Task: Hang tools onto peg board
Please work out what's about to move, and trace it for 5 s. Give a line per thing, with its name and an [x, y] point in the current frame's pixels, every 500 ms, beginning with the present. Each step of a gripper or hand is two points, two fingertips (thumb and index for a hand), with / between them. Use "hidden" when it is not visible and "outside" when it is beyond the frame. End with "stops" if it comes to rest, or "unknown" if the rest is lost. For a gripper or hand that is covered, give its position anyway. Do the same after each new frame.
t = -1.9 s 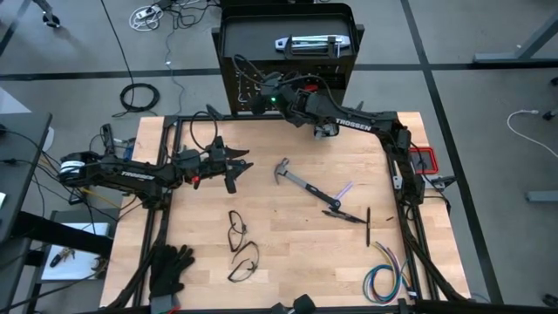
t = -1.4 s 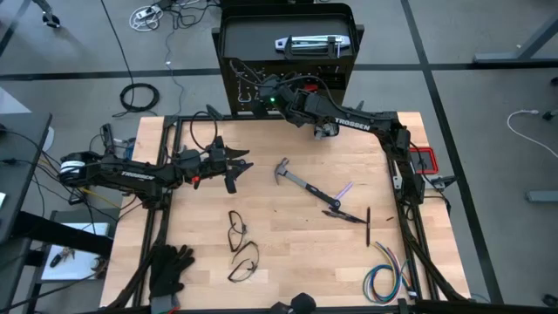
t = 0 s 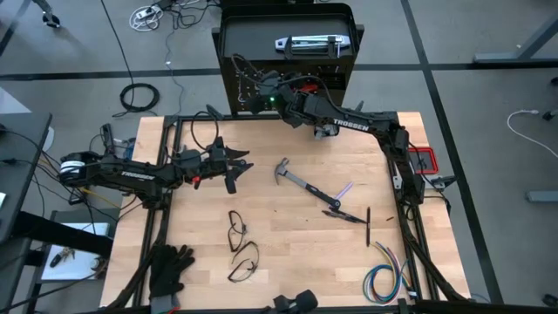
robot's left gripper: [250, 153]/[253, 164] [250, 153]/[253, 164] [250, 153]/[253, 164] [250, 154]/[253, 164] [250, 154]/[253, 164] [250, 154]/[253, 164] [250, 154]/[253, 164] [249, 155]/[252, 165] [238, 152]/[242, 163] [240, 155]/[244, 166] [239, 132]/[246, 144]
robot's right gripper: [269, 79]/[269, 79] [267, 77]/[268, 77] [264, 77]/[265, 77] [261, 83]/[263, 82] [257, 86]/[260, 85] [255, 92]/[258, 91] [248, 95]/[253, 93] [246, 99]/[253, 96] [265, 114]/[272, 108] [289, 146]/[295, 140] [296, 153]/[301, 147]

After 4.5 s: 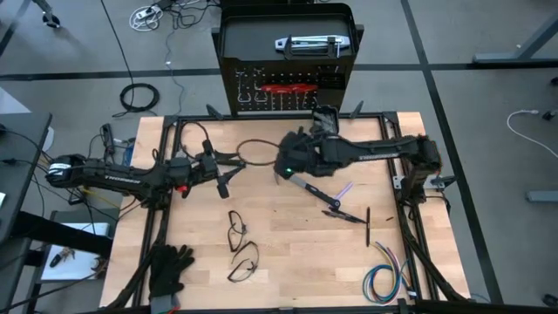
robot's left gripper: [240, 155]/[244, 166] [239, 132]/[246, 144] [238, 97]/[248, 106] [240, 85]/[251, 92] [240, 82]/[251, 88] [243, 81]/[254, 86] [250, 84]/[258, 89] [255, 87]/[262, 92] [260, 91]/[267, 96] [263, 94]/[270, 99] [261, 96]/[268, 102]

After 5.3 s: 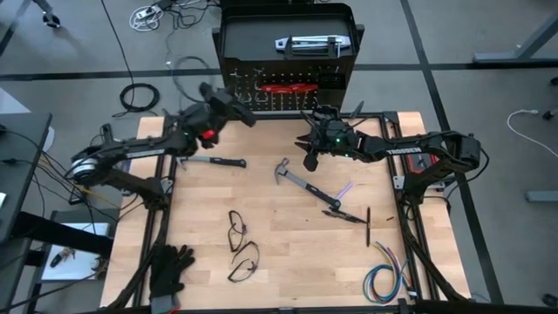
robot's left gripper: [240, 81]/[248, 86] [226, 86]/[234, 92] [229, 103]/[236, 110] [229, 92]/[239, 103] [234, 85]/[240, 94] [241, 90]/[242, 93] [235, 89]/[235, 89] [236, 85]/[236, 85] stops

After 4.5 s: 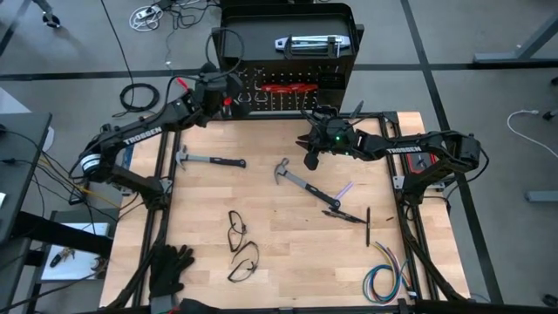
robot's left gripper: [239, 80]/[239, 80] [237, 83]/[237, 83] [233, 80]/[233, 80] [238, 82]/[238, 82] [239, 82]/[239, 82] [237, 81]/[237, 81] [241, 76]/[241, 76] [238, 72]/[238, 72] stops

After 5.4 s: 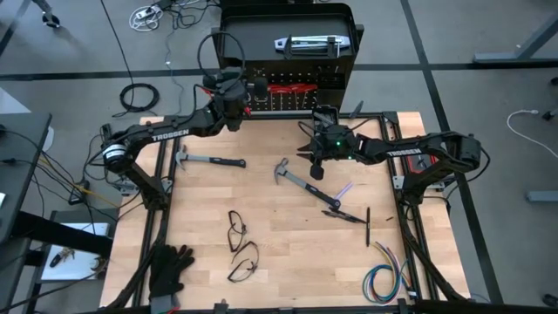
human hand: outside outside outside outside outside outside outside [277, 307]/[297, 311] [272, 304]/[292, 311] [271, 293]/[286, 305] [270, 286]/[282, 300]
robot's left gripper: [237, 65]/[237, 65] [237, 66]/[237, 66] [236, 71]/[241, 72] [233, 77]/[242, 79] [245, 116]/[252, 121] [245, 140]/[252, 145] [236, 145]/[242, 150] stops
robot's right gripper: [297, 155]/[298, 150] [297, 156]/[297, 151] [296, 156]/[297, 151] [297, 155]/[297, 151] [298, 146]/[299, 142] [280, 118]/[281, 113] [257, 102]/[258, 95] [252, 100]/[252, 92] [249, 90]/[250, 84] stops

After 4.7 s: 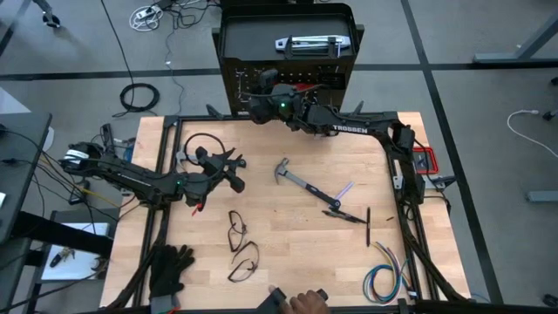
human hand: [271, 288]/[282, 303] [269, 284]/[282, 297] [271, 285]/[284, 298] [277, 283]/[288, 297] [270, 281]/[282, 295] [269, 277]/[281, 291] [271, 280]/[283, 294] [274, 283]/[286, 297] [277, 285]/[289, 300] outside outside
robot's right gripper: [250, 89]/[250, 82] [248, 90]/[248, 85] [249, 87]/[249, 87] [254, 86]/[254, 85] [248, 93]/[249, 83] [247, 86]/[248, 80] [245, 85]/[245, 84] [247, 84]/[247, 83] [252, 86]/[253, 84] [258, 86]/[259, 84] [258, 93]/[261, 83]

